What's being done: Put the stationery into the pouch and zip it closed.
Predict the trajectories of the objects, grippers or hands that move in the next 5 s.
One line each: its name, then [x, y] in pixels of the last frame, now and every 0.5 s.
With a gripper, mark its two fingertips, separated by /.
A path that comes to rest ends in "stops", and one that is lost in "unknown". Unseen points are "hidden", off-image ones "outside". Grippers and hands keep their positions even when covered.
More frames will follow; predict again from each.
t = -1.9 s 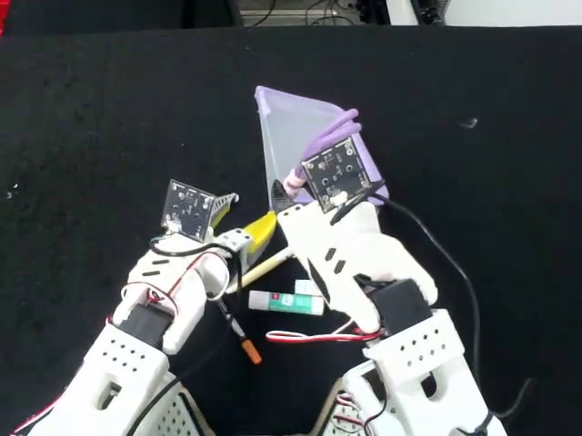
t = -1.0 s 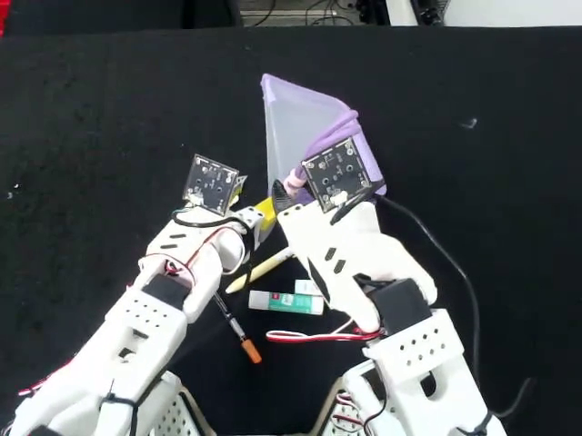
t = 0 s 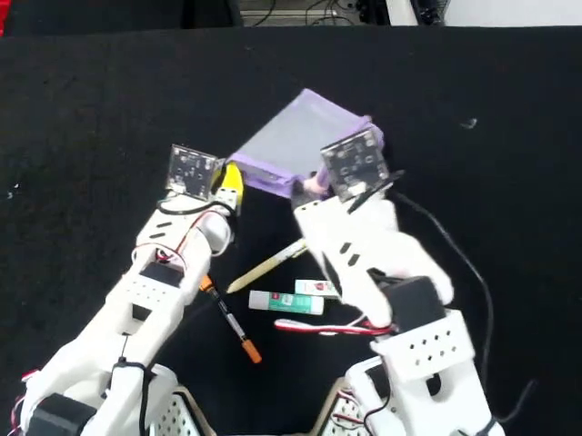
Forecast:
purple mesh zipper pouch: [306, 148] [308, 147] [309, 145] [353, 159] [386, 170] [407, 184] [394, 177] [281, 109] [233, 125] [216, 148] [216, 148]
left gripper: [225, 160]/[233, 163] [222, 157]/[230, 160] [219, 154]/[227, 157] [265, 180]/[274, 182] [289, 174]/[308, 179] [304, 160]/[325, 166] [294, 143]/[306, 148] [222, 90]/[234, 94] [155, 85]/[182, 97] [117, 111]/[161, 126] [126, 167]/[171, 173]
right gripper: [296, 180]/[316, 174] [326, 178]/[346, 173] [355, 175]/[376, 172] [350, 174]/[371, 170] [352, 174]/[372, 169] [357, 177]/[377, 171] [361, 173]/[403, 170] [361, 171]/[425, 155] [358, 169]/[427, 151] [352, 163]/[420, 146] [346, 156]/[411, 140]

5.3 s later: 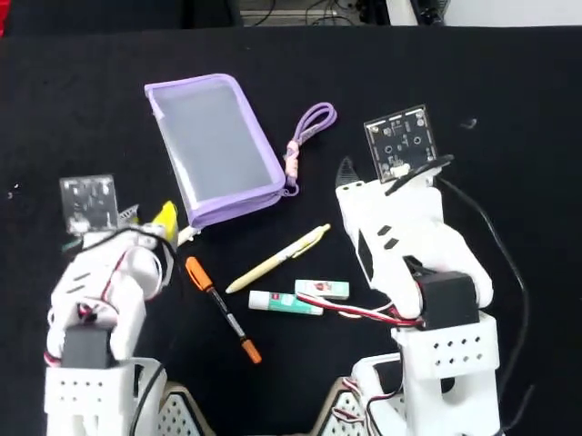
purple mesh zipper pouch: [216, 148] [216, 148] [216, 148] [216, 148] [216, 145] [212, 134] [212, 118] [203, 113] [168, 119] [141, 124] [106, 90]
left gripper: [138, 205]/[171, 202] [164, 238]/[199, 235] [180, 234]/[215, 239] [182, 216]/[213, 222] [182, 206]/[209, 213] [173, 184]/[201, 195] [166, 157]/[188, 173] [156, 145]/[166, 160] [118, 143]/[127, 153] [88, 134]/[97, 141] [57, 107]/[64, 114]
right gripper: [346, 156]/[411, 140] [345, 154]/[408, 139] [345, 154]/[408, 139] [345, 154]/[408, 139] [345, 154]/[408, 139] [345, 154]/[408, 139] [345, 155]/[408, 139] [344, 155]/[406, 138] [343, 153]/[405, 137] [343, 152]/[405, 136] [332, 155]/[392, 136]

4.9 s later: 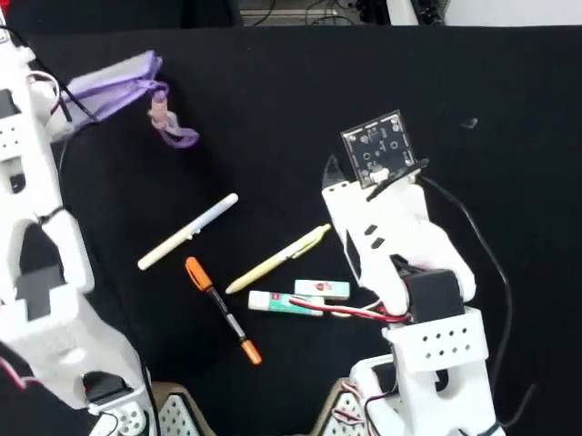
purple mesh zipper pouch: [105, 91] [111, 86] [119, 91] [121, 100] [120, 113] [89, 132] [60, 142] [31, 153] [7, 161] stops
left gripper: [56, 111]/[64, 118] [60, 93]/[67, 100] [70, 91]/[77, 98] [68, 96]/[75, 103] [62, 110]/[70, 117] [35, 129]/[42, 136] outside outside outside outside outside
right gripper: [332, 154]/[393, 136] [332, 155]/[391, 136] [332, 155]/[391, 136] [332, 155]/[391, 136] [328, 158]/[386, 137] [301, 174]/[352, 146] [252, 207]/[285, 173] [203, 241]/[217, 201] [165, 268]/[165, 224] [164, 264]/[160, 228] [161, 261]/[157, 243]

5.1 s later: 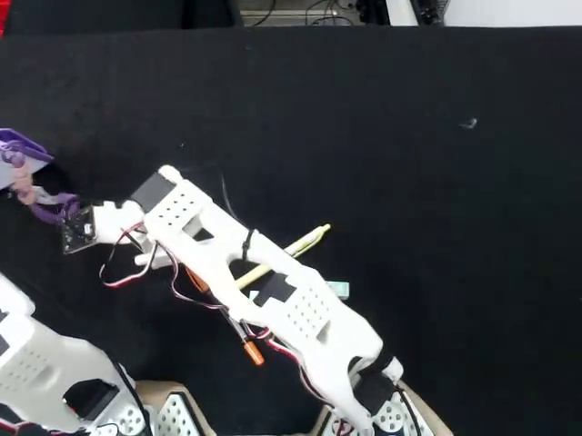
purple mesh zipper pouch: [7, 161] [40, 143] [103, 121] [159, 121] [197, 137] [204, 141] [203, 144] [202, 146] [204, 146] [170, 138] [105, 130]
white pen: [191, 242] hidden [266, 71] [285, 81] [316, 97] [262, 99] [207, 116] [207, 129] [196, 143] hidden hidden
left gripper: outside outside [79, 117]/[86, 124] [102, 126]/[109, 134] [141, 141]/[148, 149] [148, 145]/[156, 152] [149, 147]/[156, 155] [147, 148]/[154, 155] [147, 149]/[154, 156] [112, 144]/[120, 151] [52, 144]/[59, 152]
right gripper: [160, 260]/[156, 247] [178, 162]/[183, 150] [215, 74]/[230, 64] [254, 53]/[277, 42] [287, 71]/[315, 59] [234, 70]/[261, 58] [187, 98]/[211, 85] [189, 121]/[215, 104] [176, 141]/[198, 118] [177, 135]/[211, 99] [182, 164]/[219, 129]

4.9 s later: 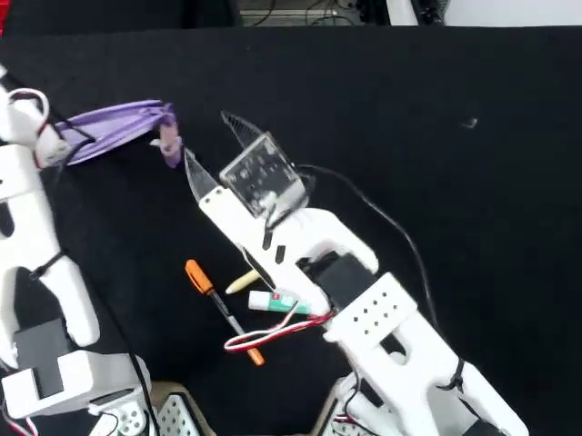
purple mesh zipper pouch: [111, 130] [80, 133] [80, 133] [80, 134] [101, 134] [138, 135] [148, 136] [156, 136] stops
orange-capped marker: [225, 312] [225, 312] [225, 312] [234, 289] [246, 240] [241, 176] [204, 144] [175, 117] [150, 111] [164, 134] [164, 146]
left gripper: [57, 144]/[65, 151] [30, 148]/[37, 155] [30, 148]/[37, 155] [29, 148]/[37, 155] [51, 147]/[58, 154] [88, 145]/[95, 152] [102, 144]/[109, 151] [113, 144]/[120, 151] [115, 144]/[122, 151] [111, 146]/[118, 153] [103, 148]/[111, 155]
right gripper: [185, 147]/[222, 111] [169, 232]/[206, 200] [189, 291]/[218, 265] [197, 262]/[216, 246] [210, 207]/[227, 196] [209, 143]/[234, 130] [179, 125]/[206, 108] [152, 109]/[180, 89] [127, 98]/[150, 80] [129, 97]/[164, 64] [136, 91]/[176, 51]

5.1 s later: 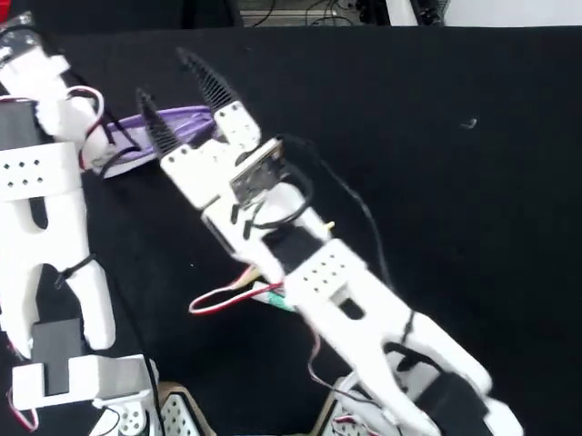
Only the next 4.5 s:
purple mesh zipper pouch: [158, 137] [116, 136] [93, 129] [93, 129] [93, 129] [93, 129] [96, 129] [123, 132] [165, 138] [166, 139]
white pen: hidden [145, 145] [118, 133] [115, 135] [106, 141] [104, 143] [106, 143] hidden hidden hidden
orange-capped marker: [164, 147] [148, 144] [118, 136] [108, 144] [83, 160] [76, 165] [77, 166] hidden hidden hidden
yellow click pen: [283, 255] [283, 255] [283, 255] [281, 251] [282, 254] [283, 255] hidden hidden [256, 162] [223, 129]
left gripper: [102, 148]/[109, 155] [62, 150]/[69, 157] [30, 150]/[37, 157] [30, 150]/[37, 157] [30, 150]/[37, 157] [30, 150]/[37, 157] [34, 149]/[42, 157] [66, 147]/[73, 154] [114, 144]/[121, 151] [116, 144]/[124, 152]
right gripper: [138, 89]/[178, 48] [202, 125]/[236, 84] [227, 265]/[242, 220] [238, 285]/[243, 245] [247, 292]/[247, 258] [248, 288]/[245, 268] [238, 273]/[236, 259] [222, 220]/[228, 204] [207, 145]/[224, 128] [208, 134]/[227, 118]

